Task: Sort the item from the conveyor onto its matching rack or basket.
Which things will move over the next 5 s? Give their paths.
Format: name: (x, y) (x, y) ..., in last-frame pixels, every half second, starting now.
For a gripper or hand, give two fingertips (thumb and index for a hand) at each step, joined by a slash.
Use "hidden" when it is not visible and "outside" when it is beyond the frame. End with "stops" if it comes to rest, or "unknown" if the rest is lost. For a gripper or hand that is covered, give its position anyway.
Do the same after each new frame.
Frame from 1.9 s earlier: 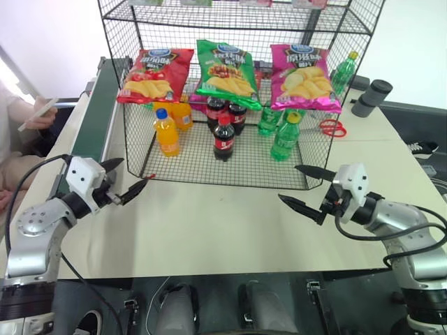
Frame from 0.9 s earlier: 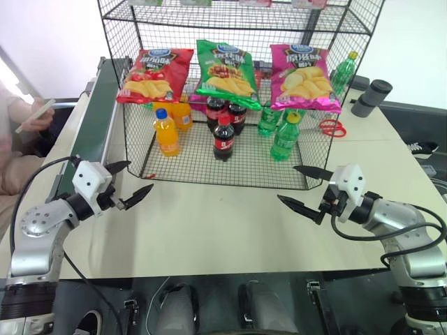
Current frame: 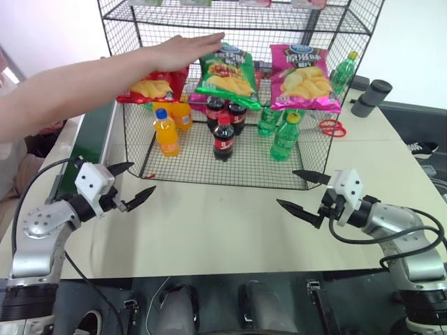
green chip bag: (228, 75) (116, 71) (72, 61) (99, 69) (106, 75) (106, 80) (102, 89) (96, 101) (92, 112) (89, 123) (84, 135)
left gripper: (135, 163)/(156, 186) (135, 162)/(157, 185) (135, 163)/(157, 186) (136, 166)/(158, 188) (137, 166)/(158, 188) (137, 165)/(159, 188) (136, 165)/(158, 188) (122, 170)/(145, 194) (90, 178)/(113, 203) (49, 184)/(72, 210) (34, 185)/(58, 211)
right gripper: (291, 172)/(276, 200) (291, 171)/(275, 199) (288, 170)/(273, 199) (284, 169)/(270, 199) (282, 169)/(268, 199) (281, 170)/(267, 199) (279, 169)/(266, 198) (262, 169)/(251, 199) (240, 170)/(231, 201) (221, 170)/(214, 202) (212, 170)/(205, 202)
hand on the left: outside outside (55, 114)/(50, 126) (55, 122)/(48, 132) (55, 120)/(48, 131) (55, 115)/(49, 127) (44, 118)/(39, 131) outside outside outside outside
hand on the right: (200, 46)/(224, 35) (104, 29)/(116, 28) (54, 22)/(61, 24) (99, 57)/(109, 60) outside outside outside outside outside outside outside

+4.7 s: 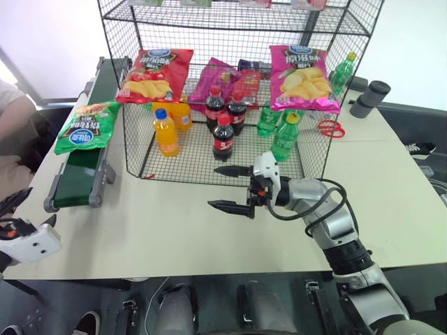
green chip bag: (87, 127) (83, 141) (78, 157) (75, 173) (71, 178) (56, 142) (94, 156) (147, 175) (191, 191) (201, 189) (234, 146)
left gripper: (33, 187)/(56, 214) (37, 185)/(61, 211) (46, 184)/(68, 209) (56, 179)/(72, 204) (68, 186)/(71, 195) (48, 151)/(49, 157) (86, 159)/(85, 165) (136, 175)/(134, 180) (177, 189)/(173, 193) (171, 184)/(164, 184) (159, 185)/(156, 175)
right gripper: (213, 170)/(207, 202) (212, 169)/(204, 201) (210, 167)/(202, 200) (208, 171)/(201, 204) (209, 170)/(201, 203) (217, 167)/(208, 200) (226, 172)/(219, 201) (236, 185)/(231, 208) (239, 200)/(237, 220) (239, 202)/(238, 211) (261, 170)/(260, 173)

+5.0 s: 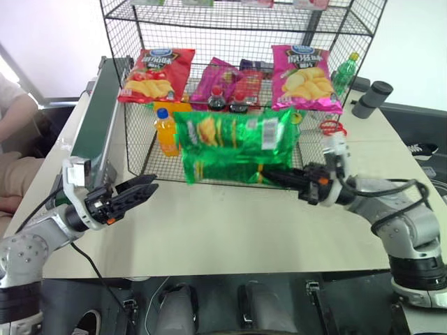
green chip bag: (234, 146) (232, 87) (236, 83) (236, 64) (235, 60) (231, 64) (227, 69) (222, 74) stops
left gripper: (159, 185)/(156, 175) (173, 170)/(155, 154) (180, 159)/(156, 140) (186, 154)/(161, 136) (185, 148)/(157, 129) (189, 149)/(160, 130) (191, 150)/(163, 131) (194, 152)/(166, 133) (196, 153)/(168, 134) (194, 156)/(167, 137) (197, 156)/(170, 137)
right gripper: (261, 170)/(260, 173) (267, 103)/(265, 114) (272, 91)/(270, 87) (263, 74)/(260, 70) (261, 81)/(258, 77) (247, 58)/(240, 84) (245, 66)/(238, 91) (242, 74)/(236, 99) (237, 90)/(230, 112) (230, 101)/(227, 117) (231, 77)/(228, 98)

